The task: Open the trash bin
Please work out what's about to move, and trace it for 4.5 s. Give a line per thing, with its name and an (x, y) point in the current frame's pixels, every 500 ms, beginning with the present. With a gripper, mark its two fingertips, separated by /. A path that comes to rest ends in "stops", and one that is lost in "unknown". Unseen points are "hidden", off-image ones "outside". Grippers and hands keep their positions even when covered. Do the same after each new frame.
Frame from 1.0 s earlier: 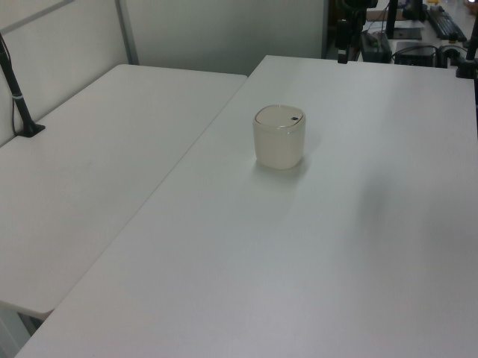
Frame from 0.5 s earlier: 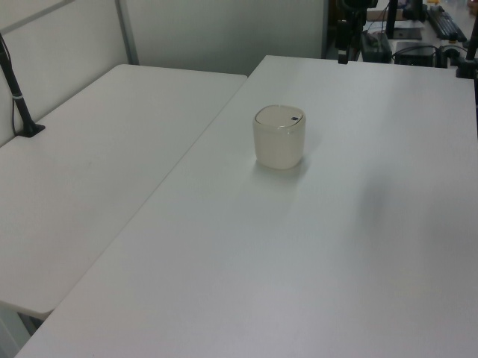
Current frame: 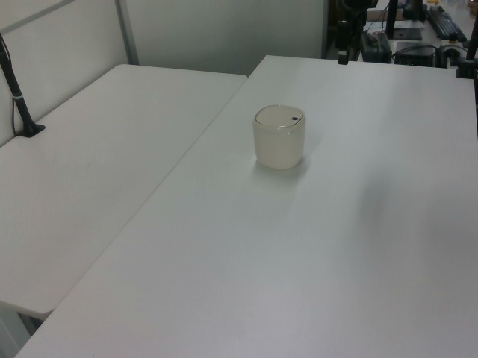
gripper: (355, 49)/(343, 64) (354, 51)/(344, 65) (345, 66)/(344, 66) (319, 78)/(319, 78) (298, 100)/(298, 100) (290, 117)/(290, 117) (290, 120)/(290, 121) (290, 121)/(290, 121) (296, 102)/(296, 102) (339, 62)/(339, 62)

